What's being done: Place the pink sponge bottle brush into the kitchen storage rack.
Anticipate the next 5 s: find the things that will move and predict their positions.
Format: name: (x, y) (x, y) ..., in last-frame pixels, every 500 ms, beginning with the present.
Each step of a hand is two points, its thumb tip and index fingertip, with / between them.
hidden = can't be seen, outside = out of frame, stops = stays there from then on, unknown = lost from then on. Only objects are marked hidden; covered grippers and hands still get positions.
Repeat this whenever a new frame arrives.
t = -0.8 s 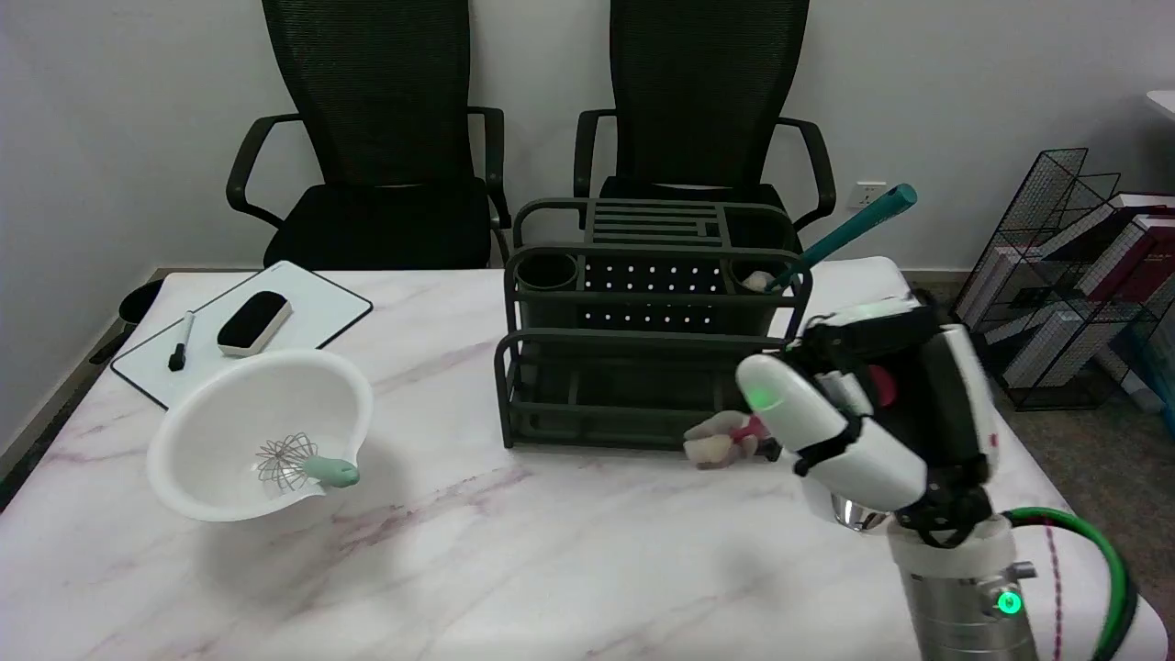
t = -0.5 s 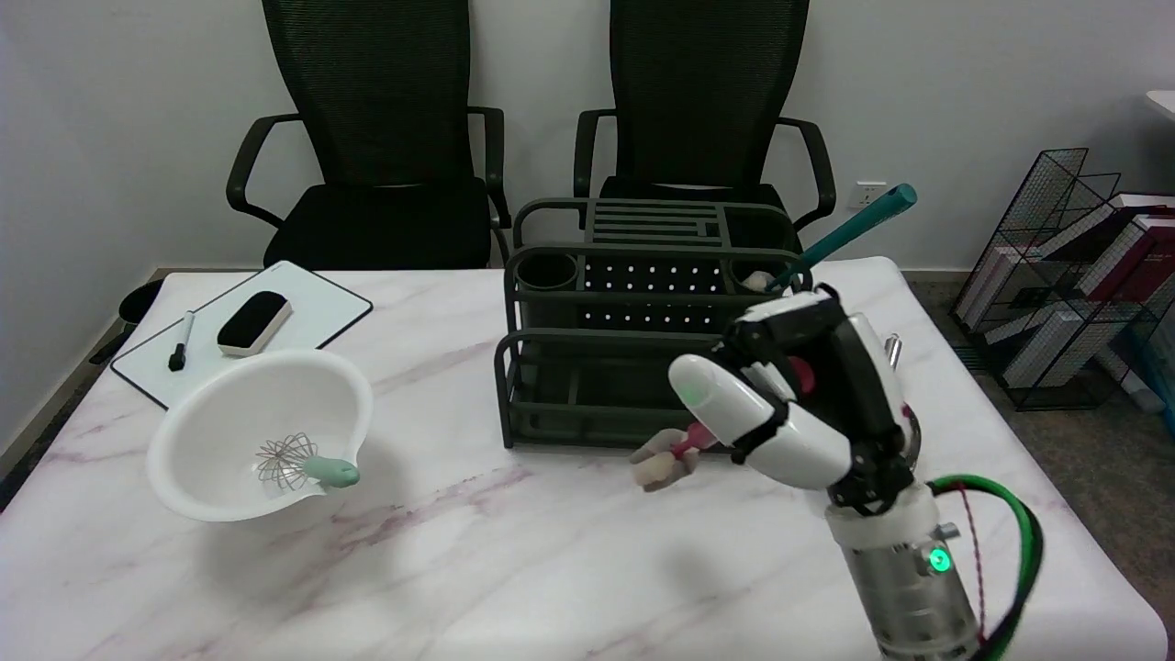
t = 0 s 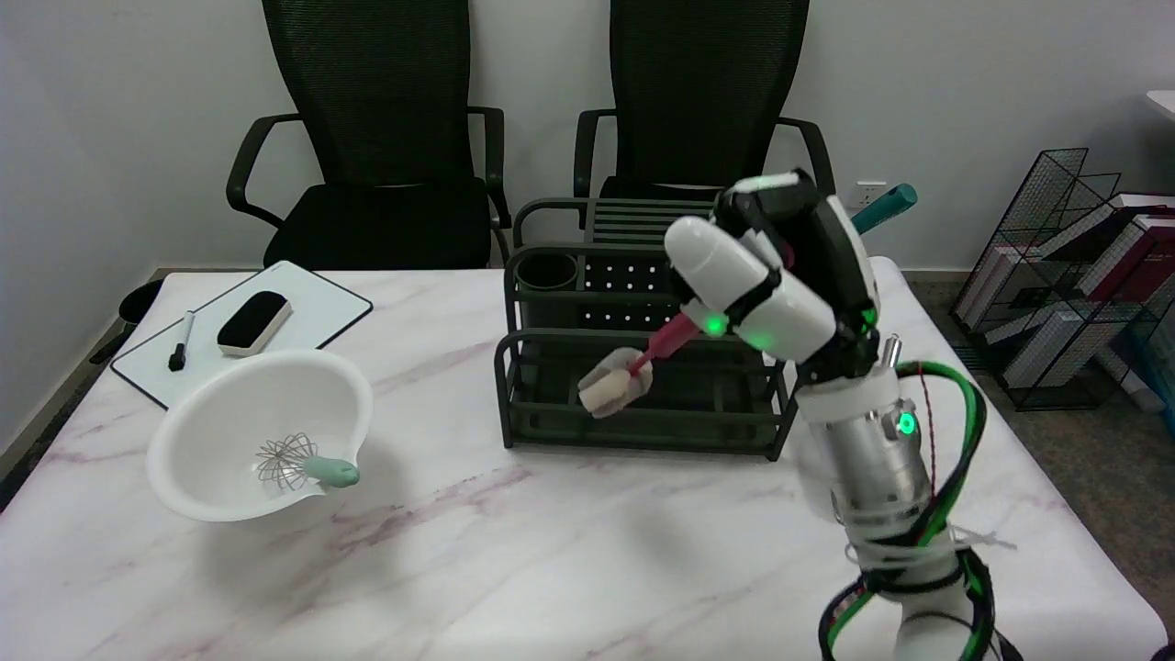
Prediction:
pink sponge bottle brush: (685, 325) (679, 220) (665, 131) (622, 109) (586, 96) (577, 119) (569, 141) (564, 158) (565, 167) (567, 176) (568, 192)
five-fingered robot hand: (679, 237)/(711, 321) (704, 105)/(723, 186) (713, 0)/(723, 69) (661, 0)/(676, 31) (616, 0)/(635, 5) (600, 0)/(618, 31) (584, 0)/(601, 58) (569, 4)/(589, 79) (556, 15)/(584, 93) (543, 25)/(579, 106) (538, 43)/(576, 124)

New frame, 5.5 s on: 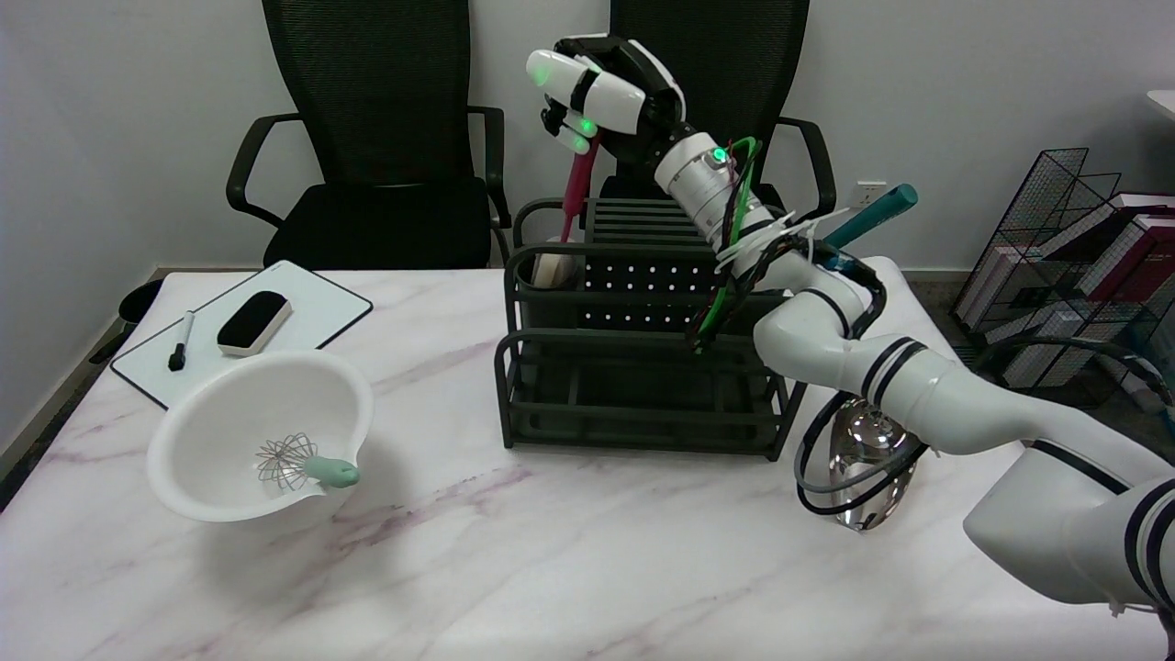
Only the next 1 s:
pink sponge bottle brush: (569, 213) (571, 229) (573, 246)
five-fingered robot hand: (538, 66)/(575, 143) (565, 96)/(550, 95) (591, 127)/(525, 48)

